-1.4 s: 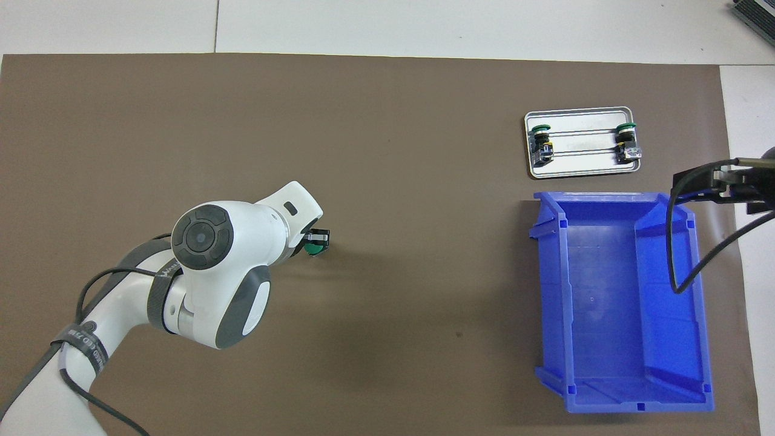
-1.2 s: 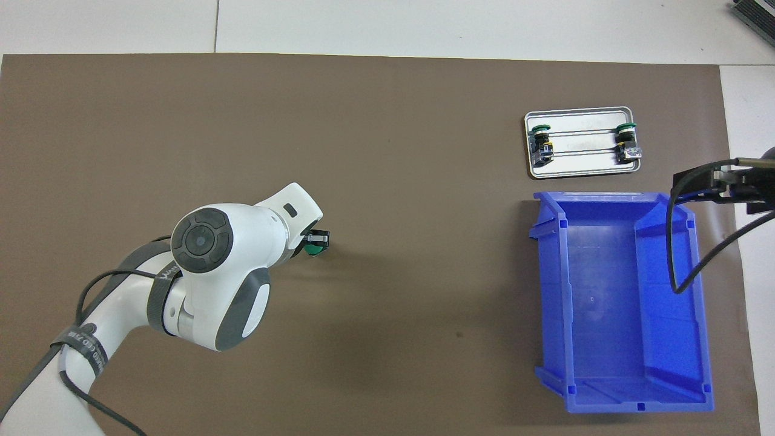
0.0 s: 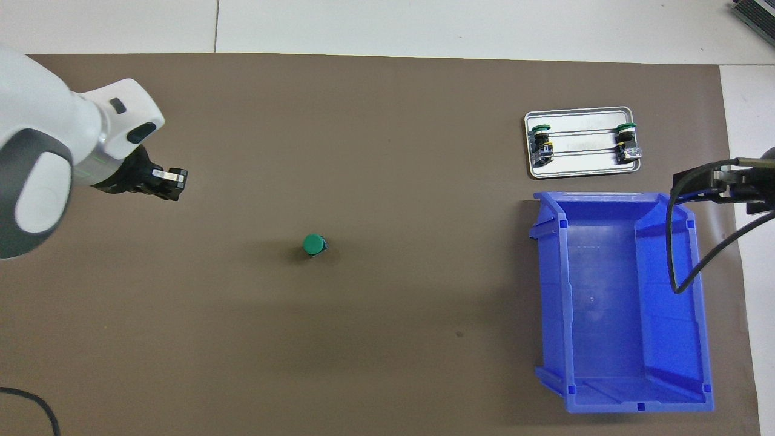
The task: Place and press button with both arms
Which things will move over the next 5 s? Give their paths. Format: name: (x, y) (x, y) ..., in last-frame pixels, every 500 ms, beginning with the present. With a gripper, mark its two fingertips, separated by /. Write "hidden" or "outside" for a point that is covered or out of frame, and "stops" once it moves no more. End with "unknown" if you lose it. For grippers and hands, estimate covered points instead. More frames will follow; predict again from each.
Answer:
robot's left gripper: (175, 193)/(168, 192) (89, 203)/(74, 202) (105, 197)/(56, 194) (120, 190)/(58, 186) (123, 187)/(62, 186) (95, 185)/(31, 185) (98, 185)/(33, 185) (97, 188)/(33, 188) (93, 189)/(27, 187) (91, 186)/(25, 184) (102, 185)/(39, 185)
robot's right gripper: (748, 206)/(676, 197) (748, 206)/(676, 197) (749, 213)/(676, 205) (695, 217)/(627, 212) (483, 240)/(425, 231) (374, 239)/(323, 235) (339, 236)/(295, 241) (331, 241)/(298, 246) (324, 238)/(305, 241) (402, 166)/(381, 165) (564, 133)/(542, 131)

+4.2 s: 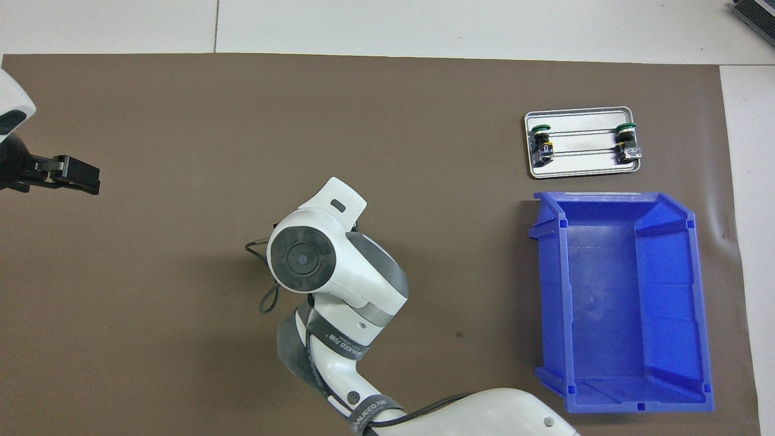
green push button: hidden hidden (609, 151) (614, 217) (609, 251) (606, 259) stops
robot's left gripper: (90, 186)/(24, 185) (99, 185)/(35, 185) stops
robot's right gripper: (330, 220)/(310, 223) (467, 142)/(446, 139) (609, 145)/(588, 144) (625, 229)/(605, 229) (615, 255)/(596, 254) (616, 262)/(592, 261) (641, 242)/(595, 241) (700, 212)/(644, 210) outside/(712, 194) (762, 198)/(692, 194) (762, 203)/(692, 198)

